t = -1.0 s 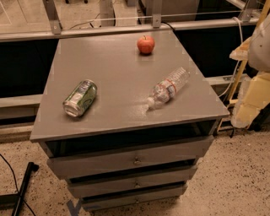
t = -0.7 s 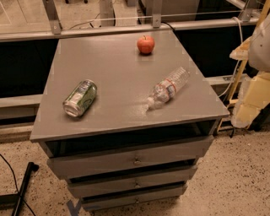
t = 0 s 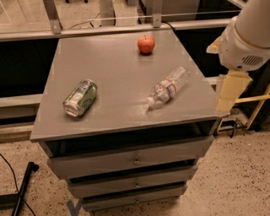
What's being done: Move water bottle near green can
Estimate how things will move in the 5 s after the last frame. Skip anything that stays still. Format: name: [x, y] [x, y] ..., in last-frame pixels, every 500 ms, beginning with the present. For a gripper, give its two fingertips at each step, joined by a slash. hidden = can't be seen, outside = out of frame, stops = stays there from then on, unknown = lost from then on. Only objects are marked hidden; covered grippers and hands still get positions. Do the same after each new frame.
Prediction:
clear plastic water bottle: [168, 88] [168, 88] [168, 88] [168, 88] [164, 86] [159, 79] [159, 65] [158, 64] [144, 61] [132, 72] [120, 95]
robot gripper with yellow fingers: [207, 51]/[220, 114] [177, 47]/[197, 102] [154, 46]/[184, 93] [143, 57]/[178, 94] [147, 68]/[173, 93] [154, 70]/[168, 87] [156, 55]/[168, 73] [154, 54]/[166, 73] [138, 51]/[152, 72] [121, 65]/[140, 81] [107, 90]/[130, 98]

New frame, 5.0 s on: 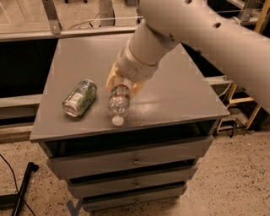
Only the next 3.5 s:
clear plastic water bottle: [120, 95] [112, 105] [109, 107] [108, 106] [108, 104] stops
robot gripper with yellow fingers: [107, 90]/[130, 98] [98, 100]/[123, 106] [90, 98]/[122, 106] [81, 90]/[124, 103] [72, 82]/[126, 100] [68, 76]/[131, 97] [67, 67]/[131, 91] [76, 43]/[138, 76]

